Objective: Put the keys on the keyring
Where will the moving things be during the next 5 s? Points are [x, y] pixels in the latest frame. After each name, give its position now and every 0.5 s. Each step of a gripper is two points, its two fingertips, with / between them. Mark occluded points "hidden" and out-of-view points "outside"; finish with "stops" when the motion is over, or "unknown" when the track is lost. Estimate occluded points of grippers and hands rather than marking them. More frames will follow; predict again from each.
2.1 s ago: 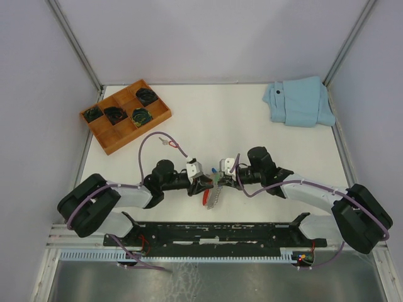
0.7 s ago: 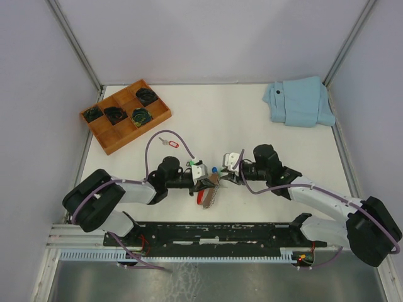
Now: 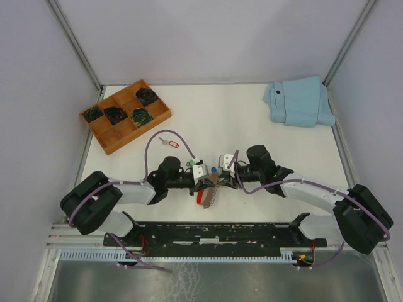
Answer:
metal keyring holder with red handle: [208, 192] [208, 192] [208, 192] [209, 191] [215, 186] [215, 188] stops
key with green tag: [191, 164] [191, 164] [191, 164] [191, 164] hidden [193, 167] [193, 167] [193, 167] [196, 169] [199, 174] [200, 176]
robot's left gripper: [214, 185]/[214, 185] [214, 184]/[214, 184] [214, 184]/[214, 184] [214, 183]/[214, 184] [201, 160]/[206, 166] [187, 155]/[194, 160] [185, 156]/[195, 160] [186, 158]/[194, 161] [194, 162]/[194, 162] [199, 166]/[199, 166] [199, 166]/[202, 168]

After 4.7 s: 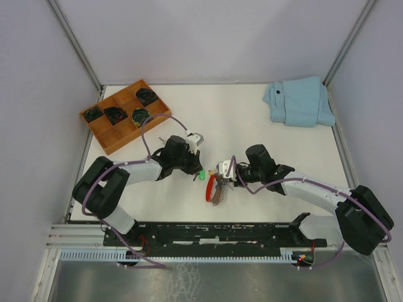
metal keyring holder with red handle: [215, 189] [216, 189] [219, 186] [221, 183] [216, 182] [205, 181] [200, 185] stops
key with green tag: [200, 176] [200, 176] [208, 176] [220, 177] [224, 181] stops
robot's left gripper: [201, 168]/[202, 168] [197, 167]/[201, 169] [201, 170]/[201, 170] [225, 171]/[225, 172] [199, 153]/[202, 155] [193, 159]/[197, 163] [199, 171]/[202, 175] [205, 173]/[206, 177] [205, 176]/[206, 179] [207, 178]/[207, 178] [207, 179]/[207, 179]
robot's right gripper: [223, 181]/[223, 181] [223, 180]/[223, 180] [226, 176]/[226, 176] [230, 172]/[230, 172] [221, 172]/[221, 172] [208, 168]/[208, 168] [206, 175]/[206, 175] stops

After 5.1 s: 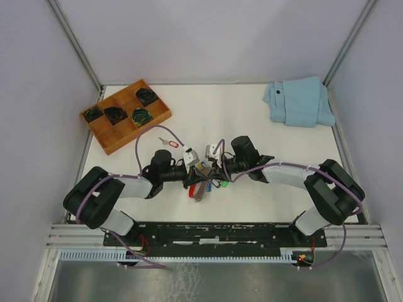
robot's right gripper: [207, 177]/[207, 177] [212, 173]/[213, 170] [215, 173]/[217, 171] [211, 174]/[212, 171] [213, 174]/[216, 169] [212, 178]/[215, 174] [214, 172]/[217, 168] [213, 177]/[214, 172] [209, 177]/[209, 174] [208, 177]/[208, 177] [208, 180]/[208, 180]

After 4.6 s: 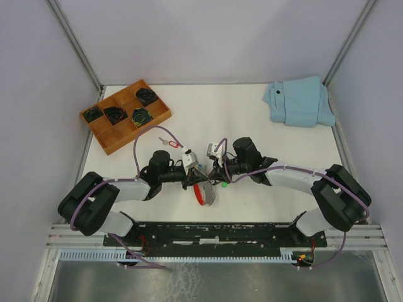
key with green tag: [224, 184] [224, 184] [225, 184] [225, 184] [225, 183] [224, 181] [226, 180] [229, 181] [230, 182] [234, 181] [238, 180]
robot's left gripper: [207, 179]/[207, 179] [208, 180]/[208, 181] [209, 181]/[209, 181] [206, 176]/[206, 176] [201, 172]/[201, 172] [201, 172]/[201, 172] [202, 174]/[202, 174] stops
robot's right gripper: [208, 178]/[208, 178] [208, 180]/[208, 180] [209, 180]/[209, 180] [222, 176]/[226, 170] [227, 180]/[231, 174] [226, 179]/[228, 176] [231, 175]/[231, 175] [231, 176]/[235, 174] [226, 180]/[231, 176] [230, 178]/[231, 177] [232, 175]/[232, 175]

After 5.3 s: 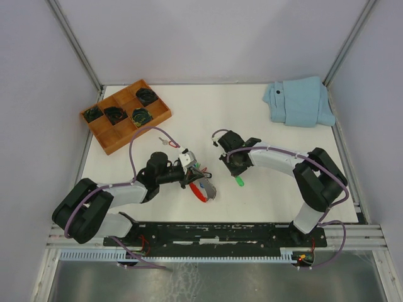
metal keyring holder with red handle: [203, 189] [203, 189] [203, 194] [206, 195] [207, 197] [204, 198] stops
key with green tag: [239, 179] [239, 180] [238, 179] [231, 178] [226, 179] [223, 184] [220, 189] hidden hidden hidden hidden
robot's left gripper: [204, 175]/[204, 175] [204, 176]/[204, 176] [208, 183]/[208, 183] [208, 182]/[208, 182] [212, 188]/[212, 188] stops
robot's right gripper: [235, 174]/[235, 174] [237, 175]/[237, 175] [235, 174]/[235, 174] [228, 172]/[228, 172] [225, 176]/[225, 176] [222, 184]/[222, 184] [218, 190]/[218, 190] stops

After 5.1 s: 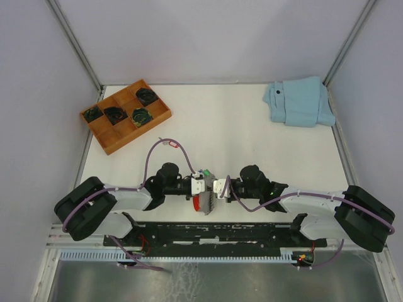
robot's left gripper: [211, 190]/[211, 190] [212, 190]/[212, 190] [211, 190]/[211, 190] [212, 191]/[212, 191] [213, 190]/[213, 190] [214, 188]/[214, 188] [213, 187]/[213, 187] [211, 184]/[211, 184] [212, 180]/[212, 183] [214, 183]/[214, 188] [217, 188]/[217, 189]

